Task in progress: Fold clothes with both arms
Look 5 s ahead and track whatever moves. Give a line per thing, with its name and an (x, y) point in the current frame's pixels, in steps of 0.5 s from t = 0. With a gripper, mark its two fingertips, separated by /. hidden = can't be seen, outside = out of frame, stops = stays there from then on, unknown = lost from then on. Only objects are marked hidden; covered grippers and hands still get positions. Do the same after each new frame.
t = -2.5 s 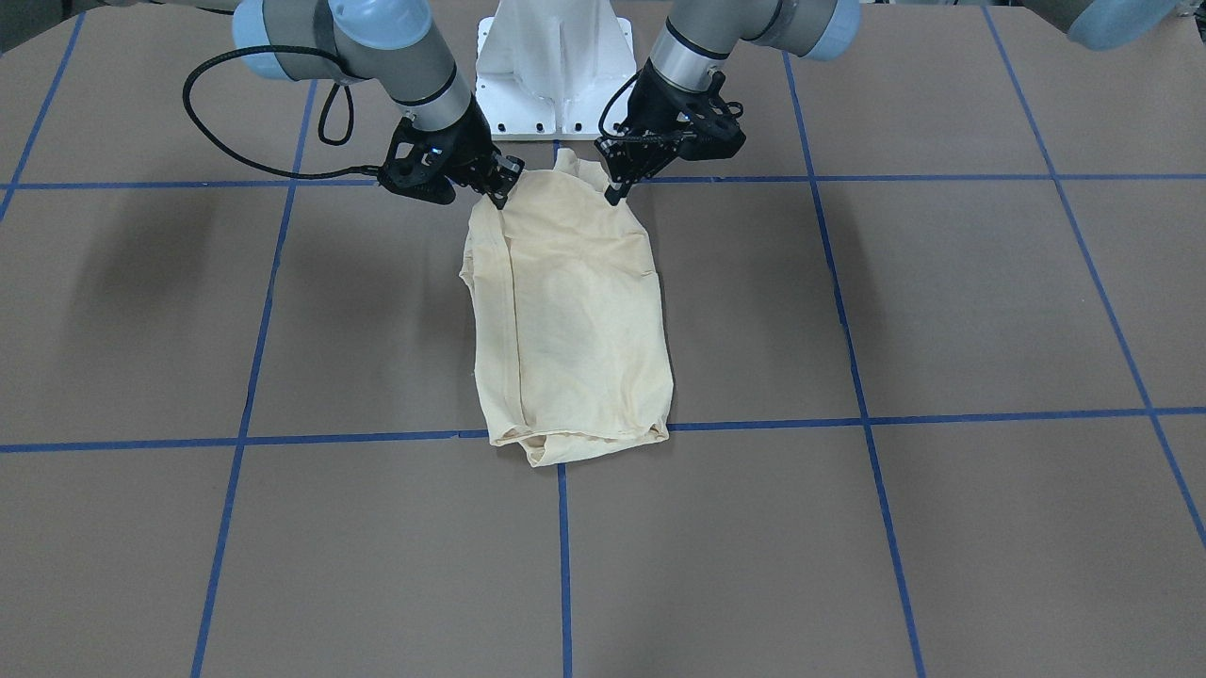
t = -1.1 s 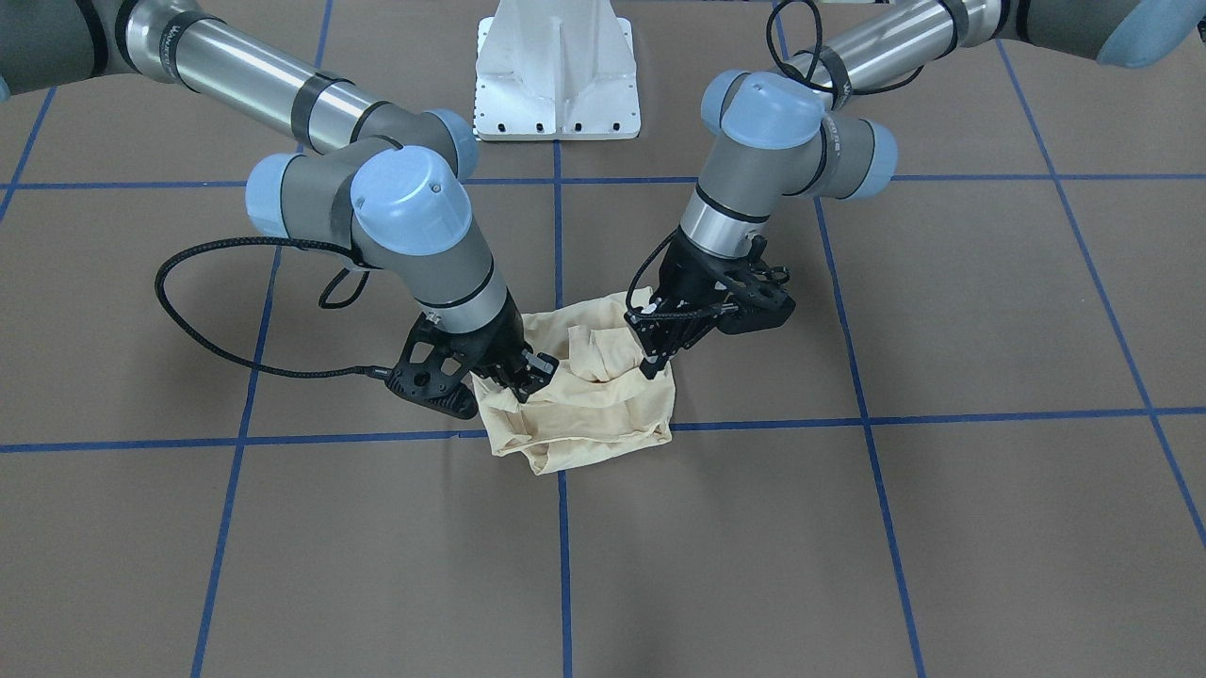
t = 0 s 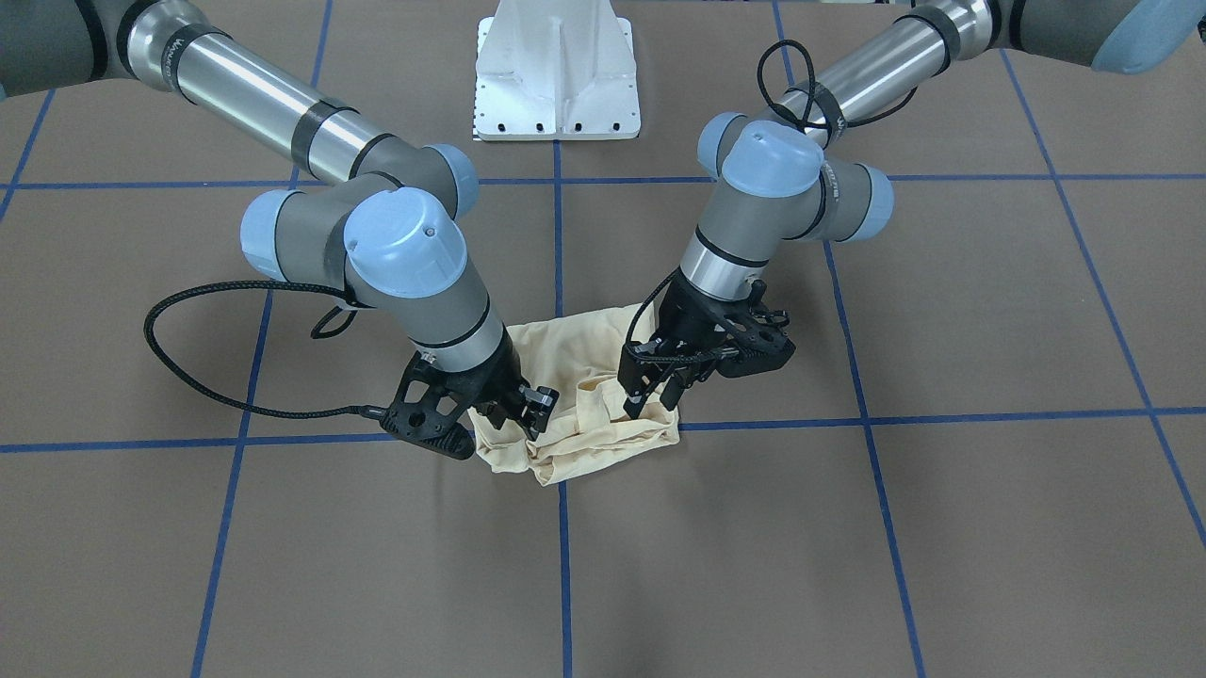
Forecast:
robot's left gripper: (661, 409)/(634, 414) (733, 397)/(675, 406) (800, 398)/(740, 403) (845, 392)/(784, 394) (849, 390)/(788, 391) (849, 384)/(787, 385) (860, 387)/(798, 389) (925, 389)/(856, 386) (1023, 372)/(945, 359) (1102, 374)/(1018, 362) (1145, 374)/(1056, 361)
robot's right gripper: (533, 434)/(507, 426) (567, 424)/(497, 406) (601, 373)/(533, 366) (601, 360)/(533, 367) (615, 372)/(548, 381) (626, 420)/(557, 430) (638, 475)/(564, 488) (658, 442)/(579, 452) (507, 418)/(423, 425) (273, 424)/(175, 435) (125, 407)/(19, 421)

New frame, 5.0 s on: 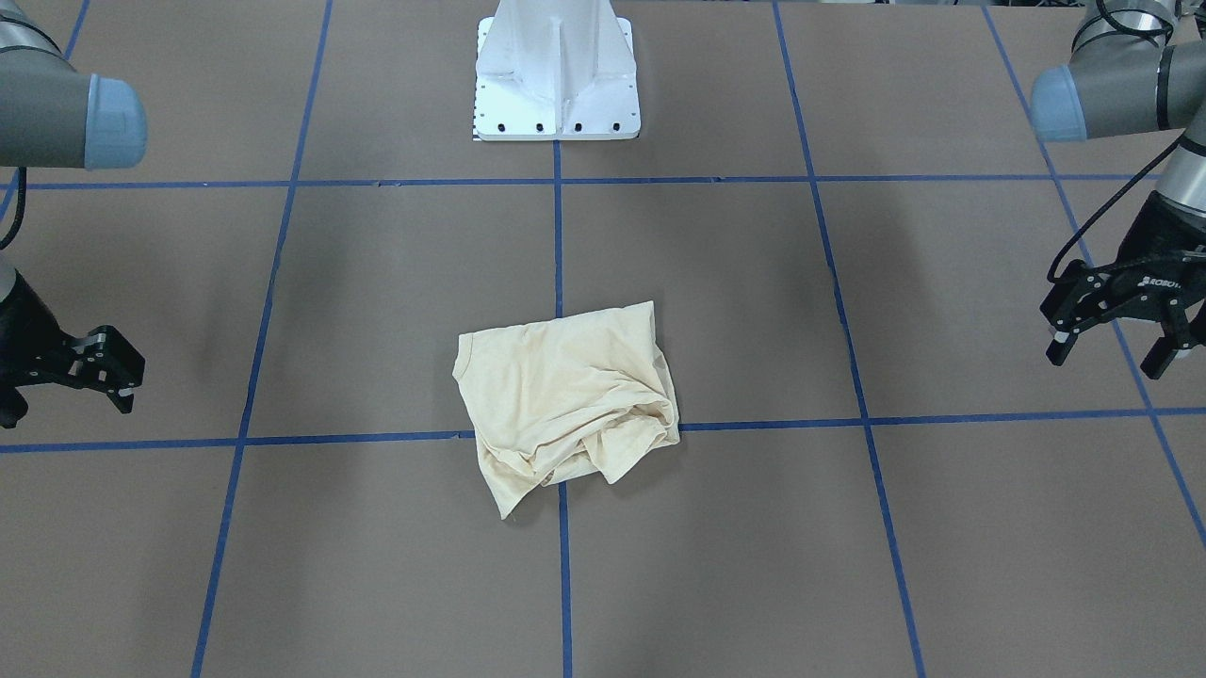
robot's left gripper: (1144, 374)/(1055, 361) (1204, 354)/(1111, 340) outside outside outside outside outside stops
robot's right gripper: (129, 407)/(23, 421) outside outside outside outside outside outside outside outside outside outside

